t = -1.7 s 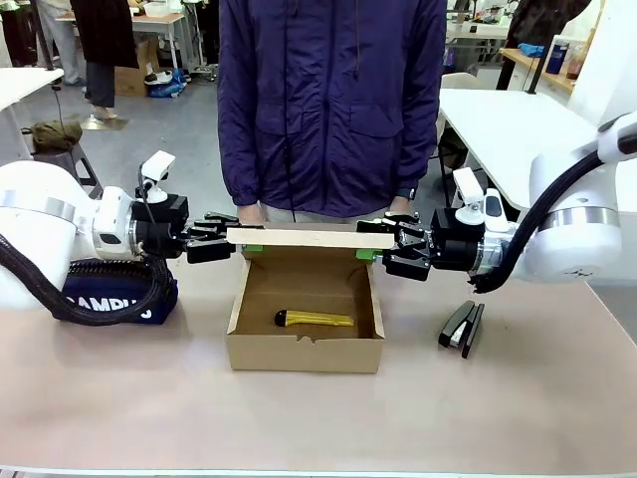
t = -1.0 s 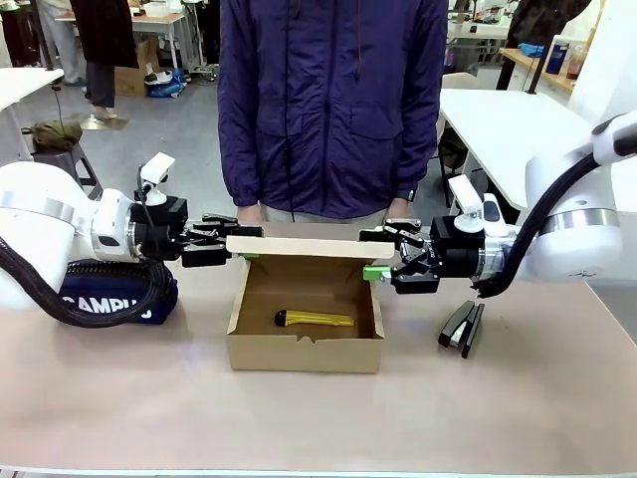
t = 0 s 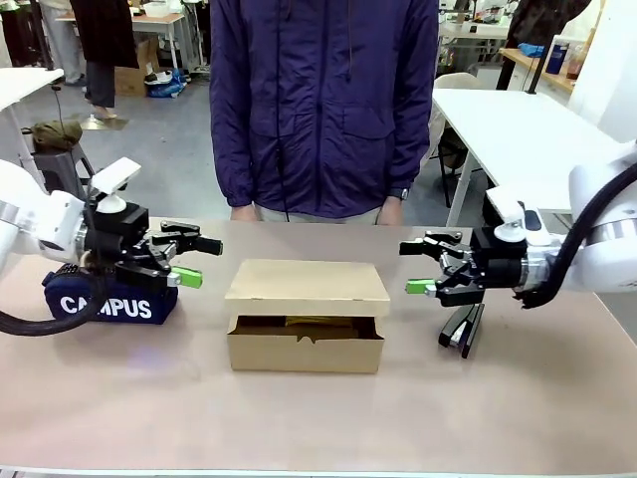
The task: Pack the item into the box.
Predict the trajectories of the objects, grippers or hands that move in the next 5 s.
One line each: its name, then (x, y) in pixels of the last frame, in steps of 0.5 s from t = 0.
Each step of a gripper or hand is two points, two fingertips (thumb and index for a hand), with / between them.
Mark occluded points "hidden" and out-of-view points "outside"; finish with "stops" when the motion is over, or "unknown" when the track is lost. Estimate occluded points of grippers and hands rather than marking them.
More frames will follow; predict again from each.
hand on the left: (257, 237)/(249, 250) (248, 238)/(241, 251) (244, 240)/(236, 253) (245, 241)/(237, 254) (244, 242)/(236, 255) (242, 243)/(234, 256) (240, 244)/(232, 257) (243, 243)/(235, 256) (245, 242)/(237, 255) (255, 239)/(247, 252) (265, 236)/(257, 250)
robot's left gripper: (205, 280)/(224, 248) (210, 239)/(227, 211) (258, 244)/(261, 220) (262, 282)/(269, 256) (264, 307)/(273, 278) (262, 310)/(272, 281) (262, 304)/(272, 275) (244, 269)/(250, 243) (172, 213)/(169, 222) (53, 211)/(69, 239) outside/(12, 260)
robot's right gripper: (397, 250)/(404, 284) (408, 217)/(409, 235) (363, 228)/(359, 241) (344, 259)/(343, 277) (347, 272)/(348, 298) (347, 279)/(349, 307) (348, 279)/(351, 308) (380, 256)/(385, 278) (454, 241)/(465, 234) (565, 266)/(593, 246) (586, 293)/(613, 268)

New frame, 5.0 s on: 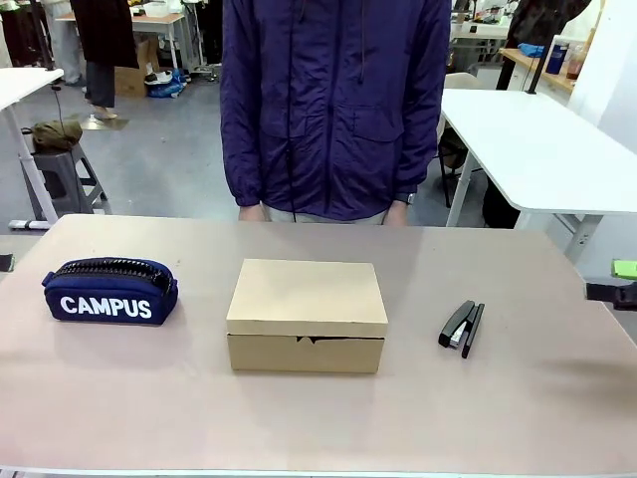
brown cardboard box: (307, 317) (307, 317) (307, 317) (307, 317) (308, 309) (311, 299) (313, 290) stops
hand on the left: (265, 236)/(257, 250) (266, 236)/(258, 249) (264, 234)/(256, 247) (246, 228)/(238, 263) (235, 236)/(237, 279) (228, 248)/(241, 295) (220, 260)/(245, 311) (234, 254)/(248, 290) (254, 244)/(250, 262) (261, 241)/(251, 251) (260, 243)/(251, 252)
hand on the right: (384, 235)/(390, 249) (387, 238)/(393, 251) (386, 235)/(392, 249) (410, 235)/(398, 264) (396, 233)/(382, 262) (372, 231)/(361, 255) (347, 229)/(341, 247) (348, 238)/(354, 254) (355, 250)/(375, 265) (357, 255)/(383, 269) (355, 256)/(381, 270)

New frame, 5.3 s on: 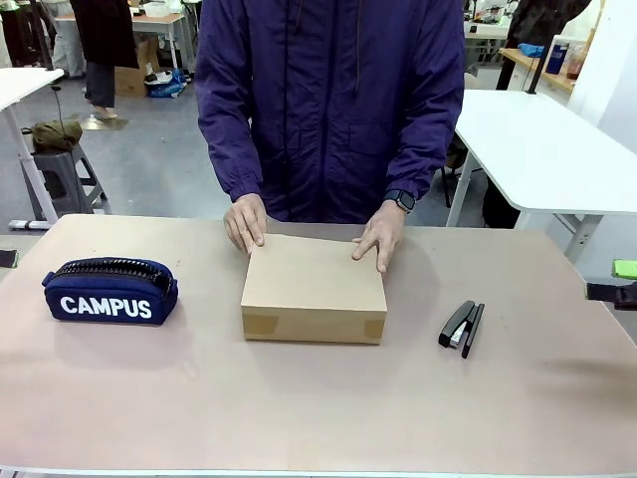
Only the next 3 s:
hand on the left: (262, 244)/(252, 253) (274, 240)/(265, 249) (279, 240)/(267, 250) (265, 200)/(255, 204) (250, 228)/(242, 237) (240, 249)/(232, 262) (243, 243)/(235, 256)
hand on the right: (355, 258)/(382, 272) (352, 242)/(355, 259) (342, 235)/(353, 257) (360, 200)/(367, 205) (365, 222)/(372, 232) (369, 238)/(375, 252) (367, 234)/(373, 248)

